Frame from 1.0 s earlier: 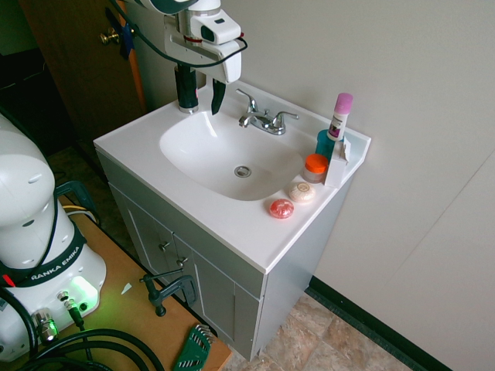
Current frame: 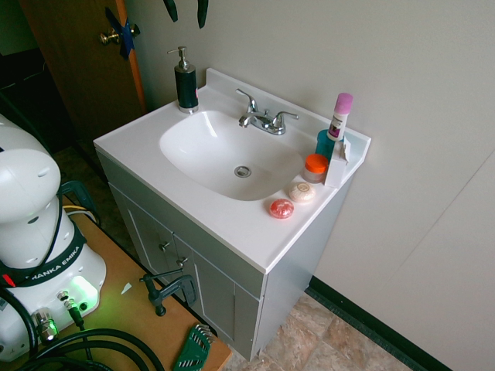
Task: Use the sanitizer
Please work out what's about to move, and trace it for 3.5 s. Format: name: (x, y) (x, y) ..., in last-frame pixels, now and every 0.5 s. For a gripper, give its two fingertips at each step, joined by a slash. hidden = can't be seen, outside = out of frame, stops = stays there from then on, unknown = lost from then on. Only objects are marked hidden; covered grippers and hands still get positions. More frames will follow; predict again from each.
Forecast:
robot gripper: (175, 22)/(201, 28) (175, 28)/(193, 33) (175, 35)/(185, 37) (176, 42)/(178, 42) (178, 46)/(181, 46) (181, 50)/(183, 50) (175, 50)/(178, 50) (172, 31)/(176, 30)

